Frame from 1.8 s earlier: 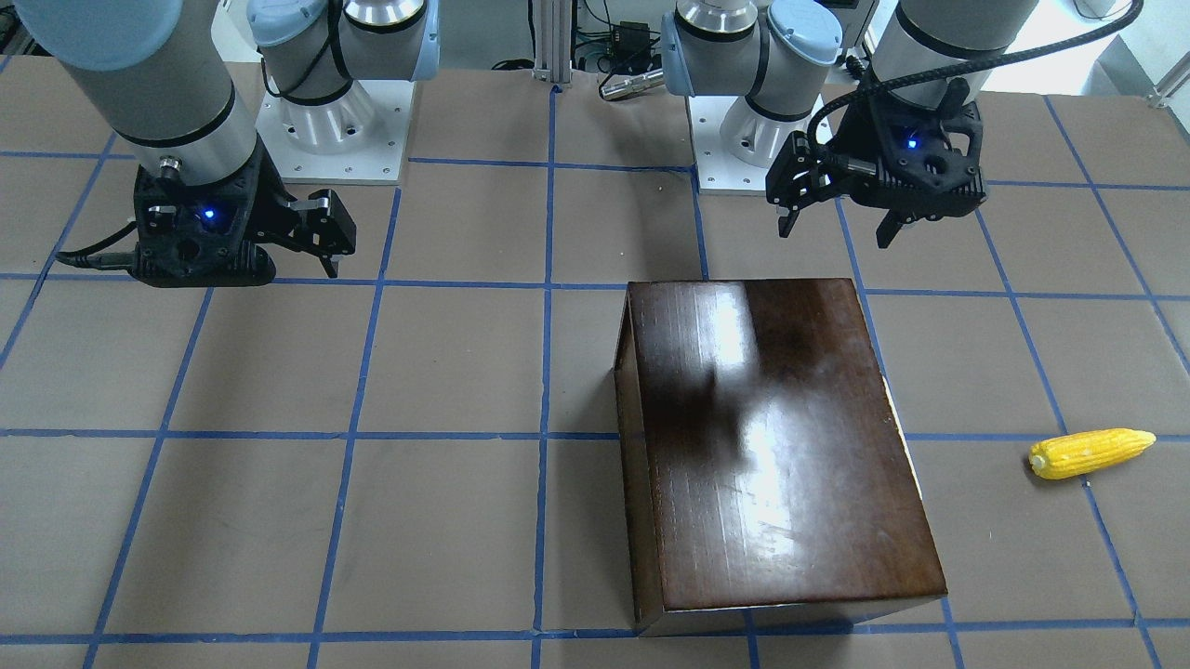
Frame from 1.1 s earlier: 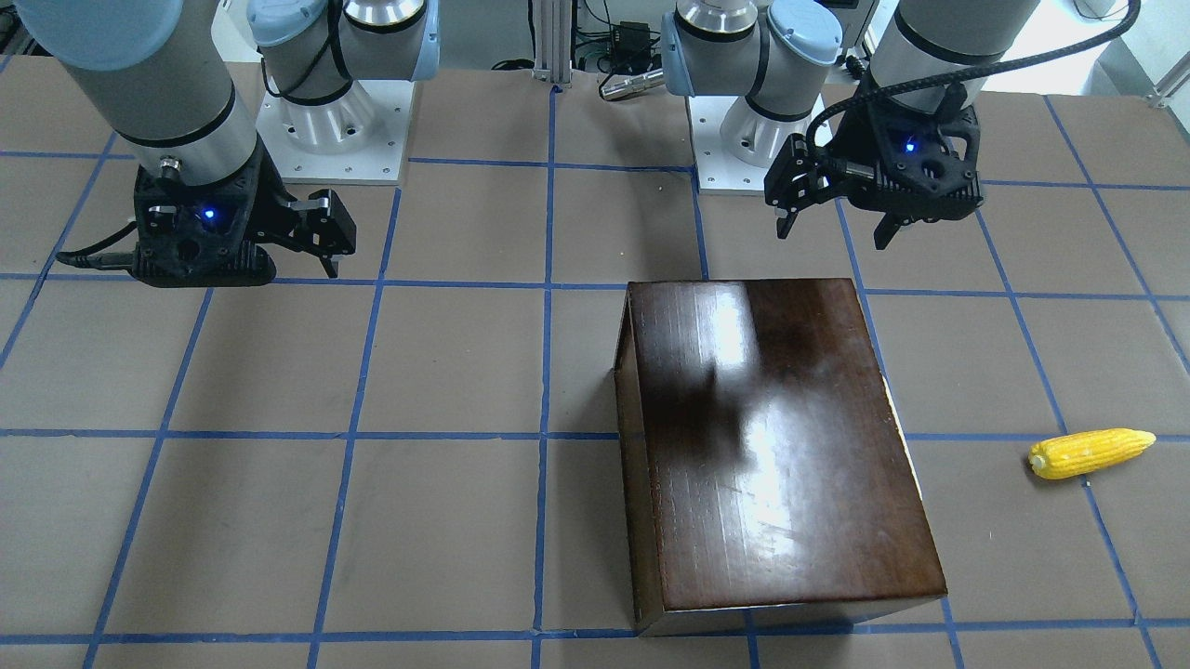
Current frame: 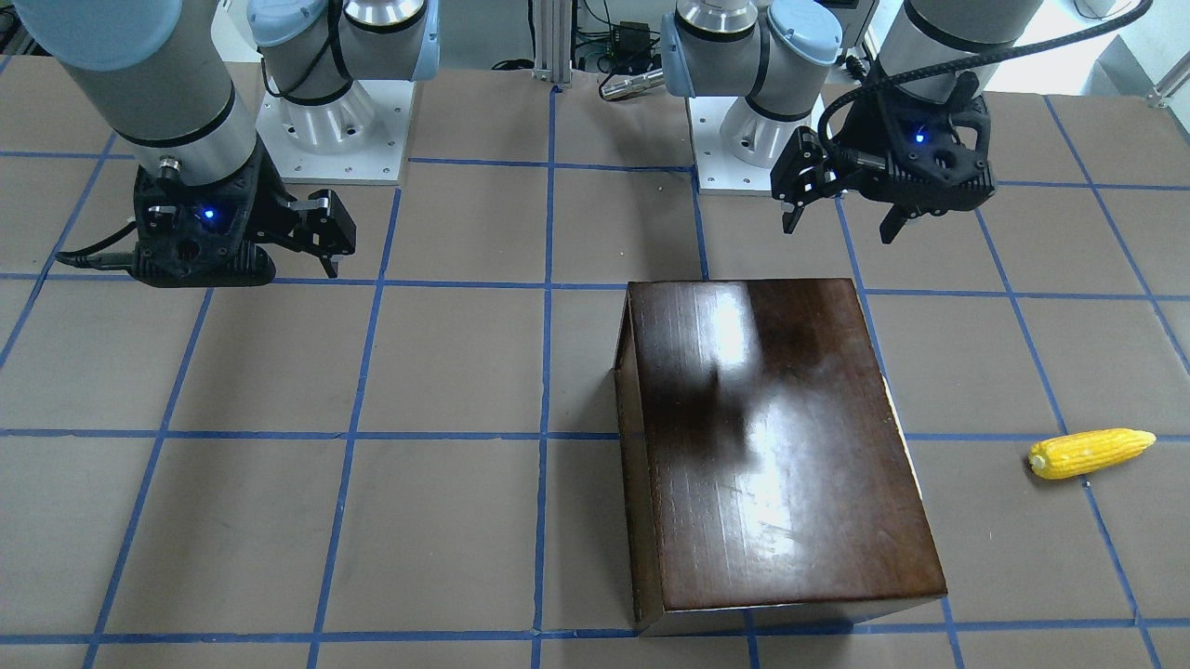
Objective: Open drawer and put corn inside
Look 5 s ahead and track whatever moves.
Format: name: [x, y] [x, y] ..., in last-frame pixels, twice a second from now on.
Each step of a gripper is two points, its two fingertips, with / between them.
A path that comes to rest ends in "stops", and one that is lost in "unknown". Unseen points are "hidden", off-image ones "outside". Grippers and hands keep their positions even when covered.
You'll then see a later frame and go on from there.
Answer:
robot's left gripper: [876, 240]/[787, 231] [870, 243]/[783, 233] [872, 245]/[784, 236] [871, 249]/[783, 240] [882, 253]/[796, 245] [935, 280]/[852, 271] [973, 342]/[905, 332] [974, 385]/[920, 376] [960, 424]/[911, 418] [937, 433]/[888, 427] [934, 447]/[885, 438]

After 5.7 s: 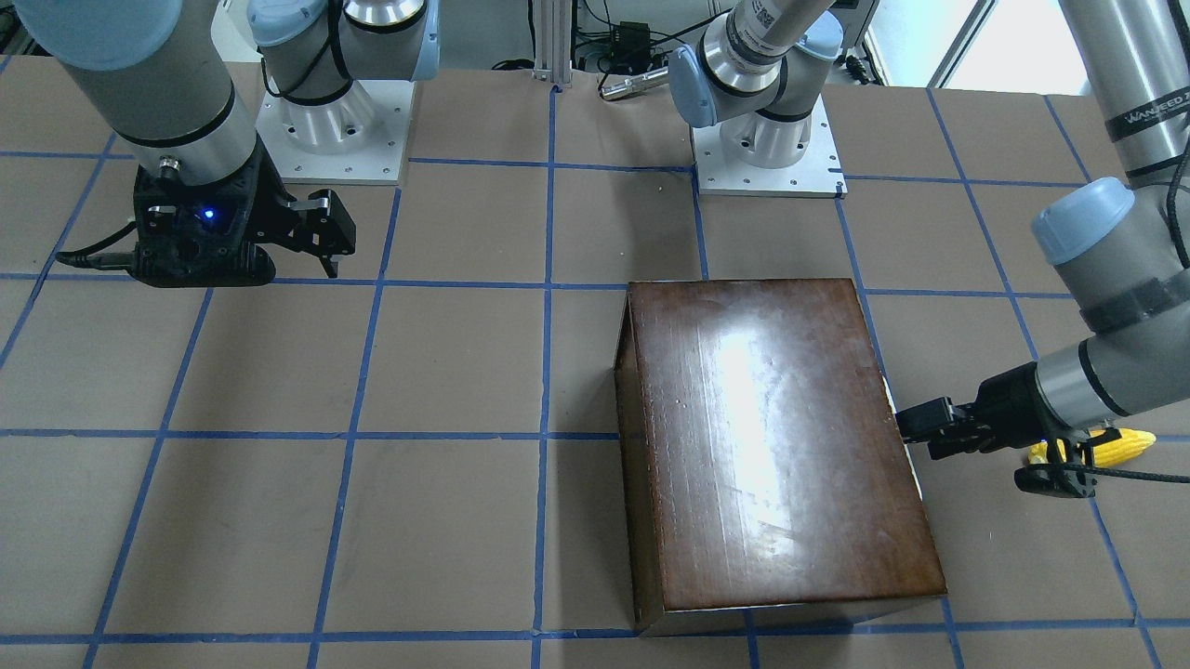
wooden drawer: hidden hidden [889, 442] [900, 442] [920, 442] [935, 442] stops
robot's left gripper: [925, 451]/[876, 443] [928, 451]/[879, 442] [950, 450]/[897, 442] [970, 449]/[915, 442] [991, 444]/[938, 440] [1012, 439]/[961, 435] [1042, 429]/[987, 426] [1101, 412]/[1035, 404] [1124, 410]/[1054, 396] [1141, 421]/[1068, 394] [1143, 433]/[1079, 387]

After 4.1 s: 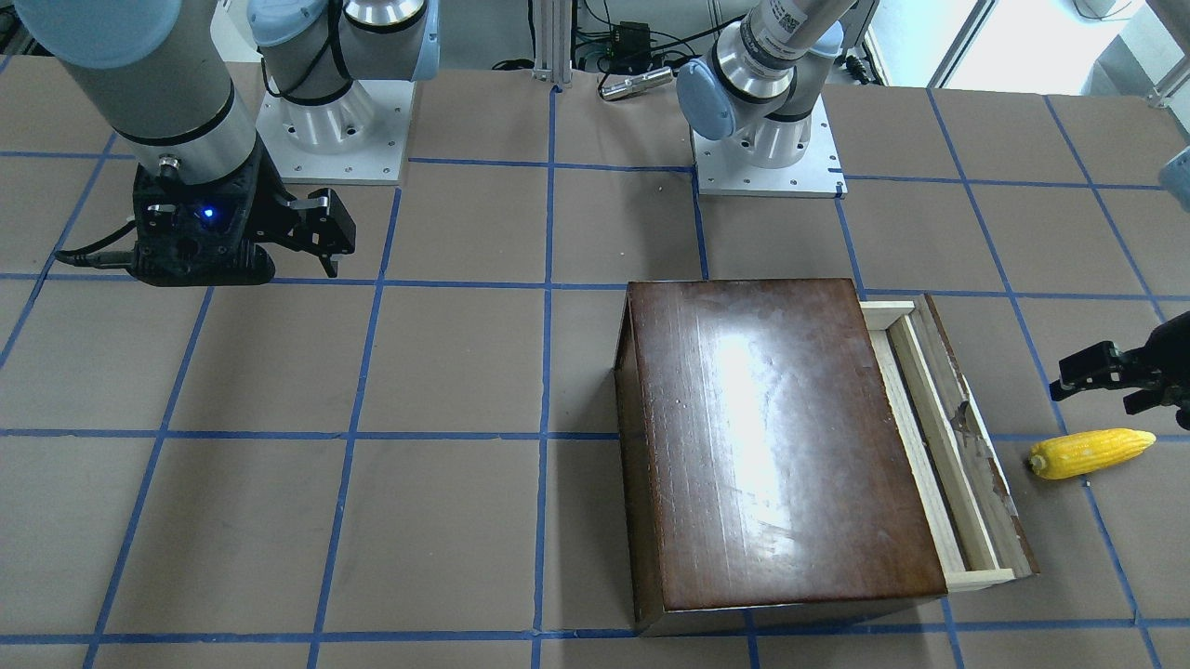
yellow corn cob: [1090, 452] [1090, 452] [1090, 452] [1090, 452] [1090, 452] [1090, 452] [1091, 454] [1093, 458] [1119, 455] [1143, 443] [1113, 431]
robot's left gripper: [1126, 413]/[1056, 397] [1141, 422]/[1069, 391] [1141, 437]/[1081, 388] [1127, 467]/[1086, 406] [1120, 471]/[1087, 410] [1107, 471]/[1074, 412] [1095, 471]/[1065, 422] [1091, 473]/[1073, 447] [1125, 474]/[1102, 449] [1156, 452]/[1134, 434] [1135, 423]/[1108, 406]

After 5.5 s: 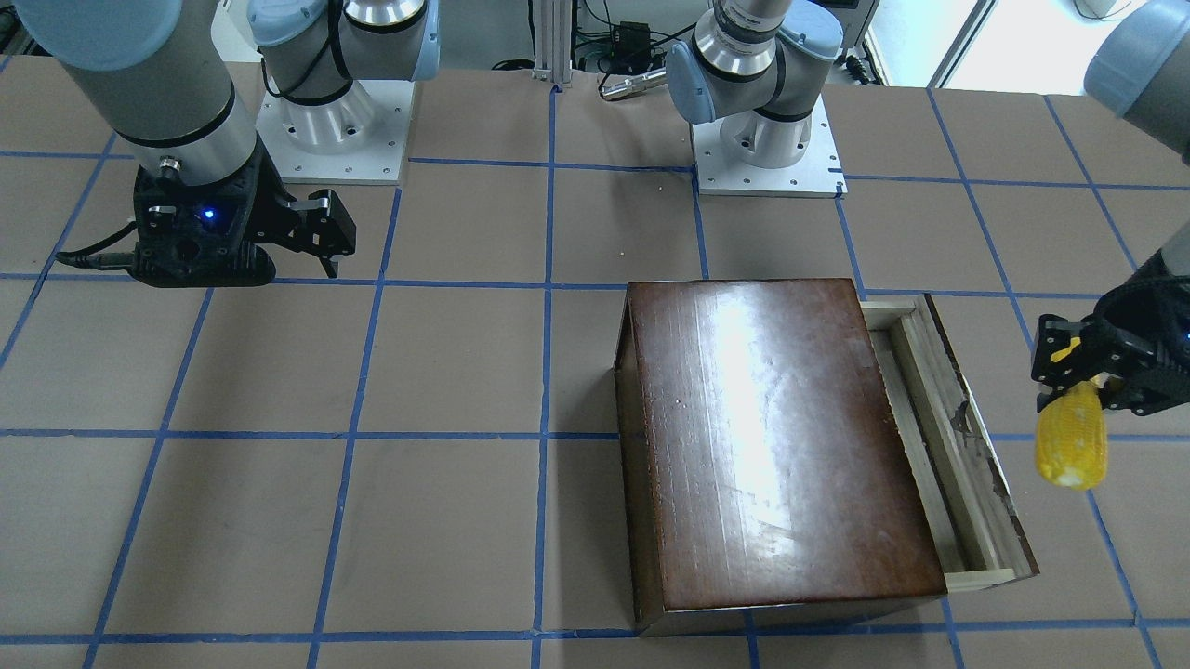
yellow corn cob: [1071, 420] [1017, 409] [969, 398] hidden hidden hidden hidden [915, 422] stops
robot's left gripper: [1067, 419]/[1037, 409] [993, 404]/[966, 401] [961, 403]/[937, 404] [950, 403]/[917, 405] [978, 397]/[905, 401] [994, 383]/[917, 387] [957, 343]/[871, 341] [881, 298]/[790, 290] [867, 278]/[776, 269] [872, 270]/[780, 261] [875, 262]/[783, 253]

